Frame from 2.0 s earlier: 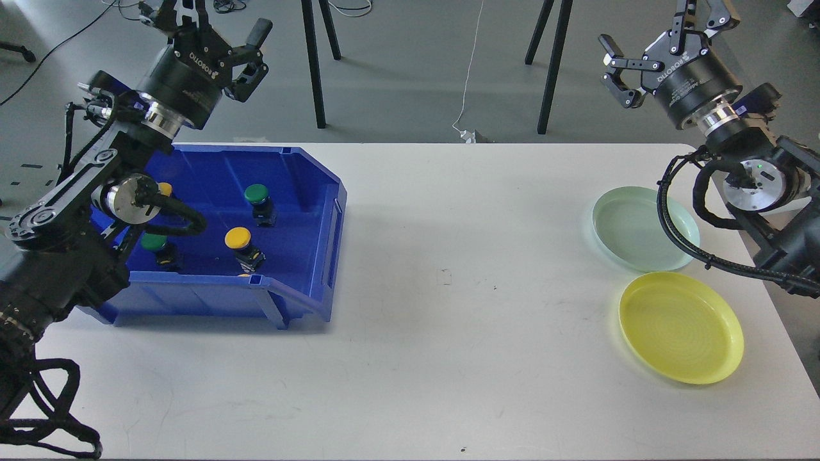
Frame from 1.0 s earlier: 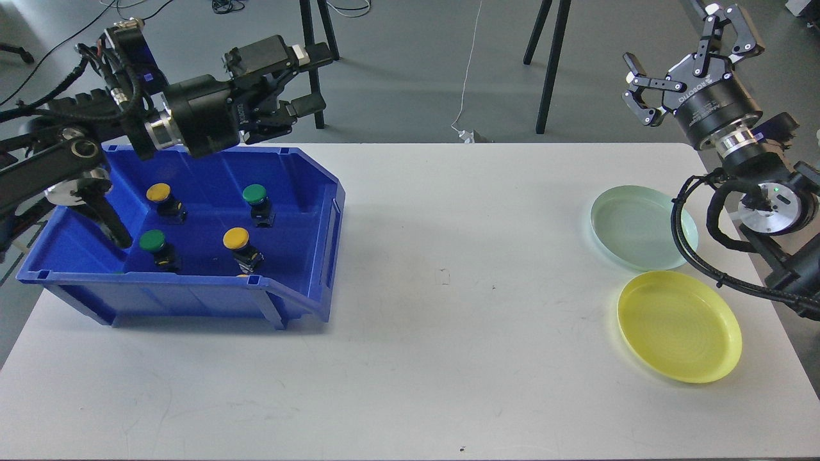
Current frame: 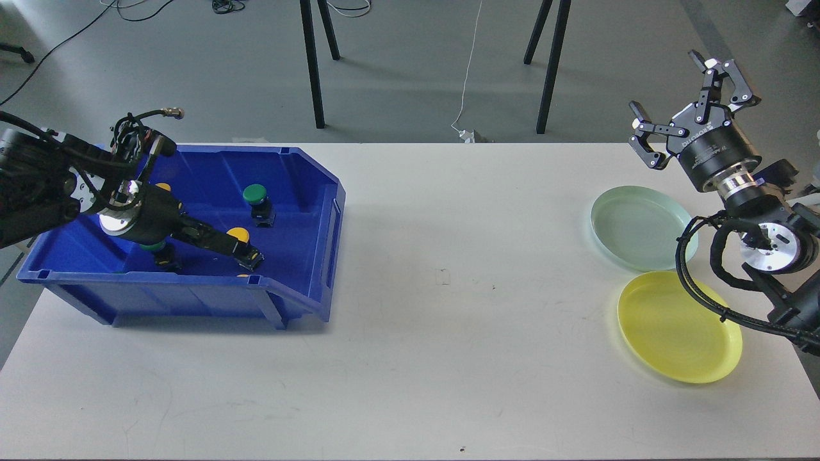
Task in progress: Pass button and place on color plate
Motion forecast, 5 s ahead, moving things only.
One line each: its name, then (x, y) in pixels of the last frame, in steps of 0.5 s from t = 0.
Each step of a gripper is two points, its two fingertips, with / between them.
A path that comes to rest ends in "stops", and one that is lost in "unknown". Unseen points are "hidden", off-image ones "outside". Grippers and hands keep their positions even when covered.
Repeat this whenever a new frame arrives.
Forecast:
yellow push button: (243, 250) (243, 250) (243, 250) (243, 250) (314, 201) (386, 151) (437, 122) stops
robot's left gripper: (236, 247)/(195, 235) (233, 244)/(193, 233) (247, 245)/(209, 234) (245, 246)/(229, 242) (245, 224)/(245, 224) (327, 24)/(327, 24) (416, 123)/(415, 124) (416, 124)/(416, 125) (416, 124)/(416, 125) (417, 123)/(417, 124) (407, 97)/(407, 145)
robot's right gripper: (692, 53)/(636, 99) (700, 62)/(645, 107) (710, 62)/(654, 107) (708, 69)/(652, 114) (707, 82)/(653, 125) (750, 64)/(688, 106) (587, 83)/(551, 137) (487, 103)/(458, 154) (480, 93)/(447, 142) (447, 114)/(447, 114) (449, 115)/(449, 115)

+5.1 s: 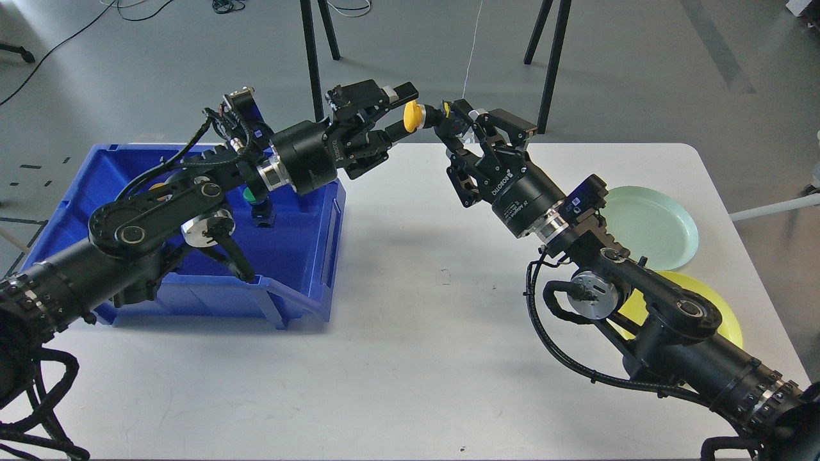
yellow push button: (438, 118) (577, 128) (699, 245) (707, 308) (707, 306) (679, 300) (653, 333) (670, 342) stops
robot's left gripper: (405, 94)/(406, 142) (403, 92)/(404, 140) (402, 92)/(403, 140) (403, 92)/(403, 140) (403, 92)/(403, 140) (402, 92)/(403, 140) (396, 62)/(404, 115) outside/(170, 16) (171, 152)/(131, 145) (161, 229)/(117, 213) (173, 238)/(129, 223)
robot's right gripper: (448, 115)/(448, 115) (607, 131)/(607, 131) (750, 301)/(750, 301) (729, 296)/(718, 317) (730, 294)/(717, 318) (724, 294)/(710, 318) (711, 249)/(689, 273) (816, 137)/(767, 159) (810, 79)/(742, 102) (799, 106)/(733, 128) (801, 109)/(735, 131)

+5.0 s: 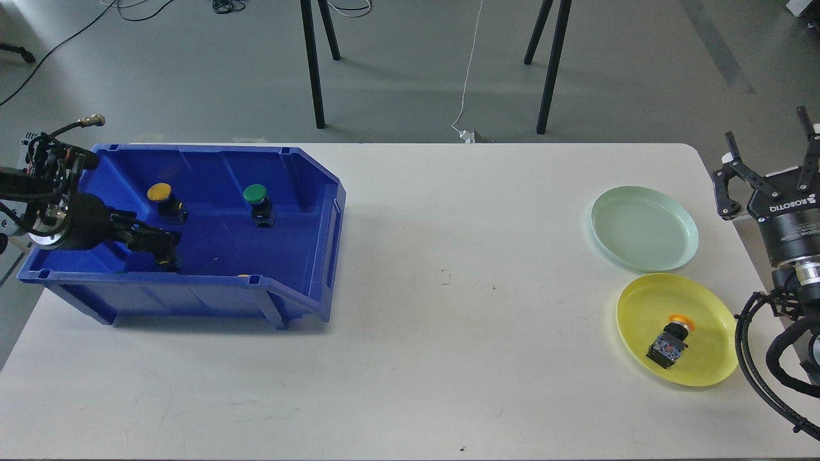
green push button: (160, 251) (160, 251) (162, 250) (178, 207) (263, 13) (340, 55) (402, 106) (402, 108) (403, 111) (404, 115) (405, 118)
robot's left gripper: (173, 238)/(129, 223) (177, 243)/(137, 229) (168, 246)/(152, 240) (159, 224)/(156, 223) outside (364, 64)/(364, 67) (383, 103)/(383, 106) (384, 105)/(384, 108) stops
robot's right gripper: (801, 109)/(735, 131) (804, 112)/(738, 134) (803, 117)/(738, 139) (803, 121)/(738, 143) (805, 115)/(736, 139) (612, 73)/(570, 117) (495, 83)/(468, 125) (452, 84)/(427, 127) (452, 76)/(431, 117) (428, 95)/(414, 130) (409, 113)/(409, 113)

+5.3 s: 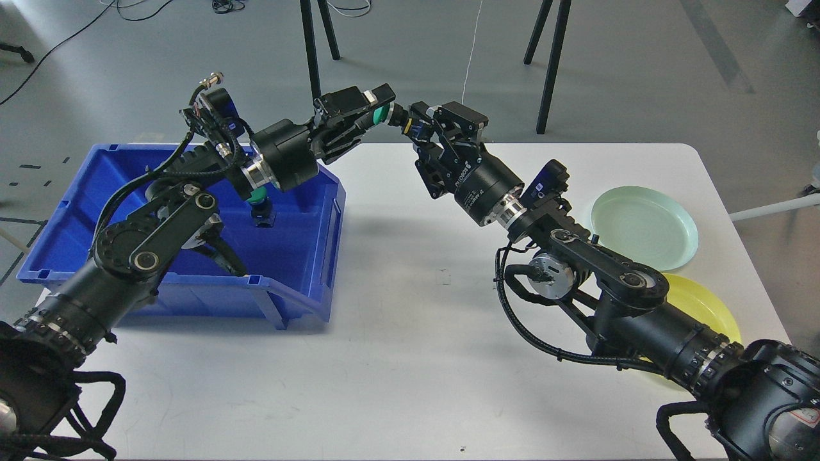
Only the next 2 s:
green push button: (405, 120) (503, 110) (657, 109) (695, 199) (680, 218)
robot's left gripper: (384, 94)/(377, 130) (374, 74)/(373, 115) (338, 42)/(352, 91) (346, 62)/(363, 112) (351, 68)/(367, 117)
robot's right gripper: (410, 116)/(410, 116) (462, 85)/(462, 85) (671, 102)/(671, 102) (712, 187)/(712, 187) (691, 208)/(694, 210)

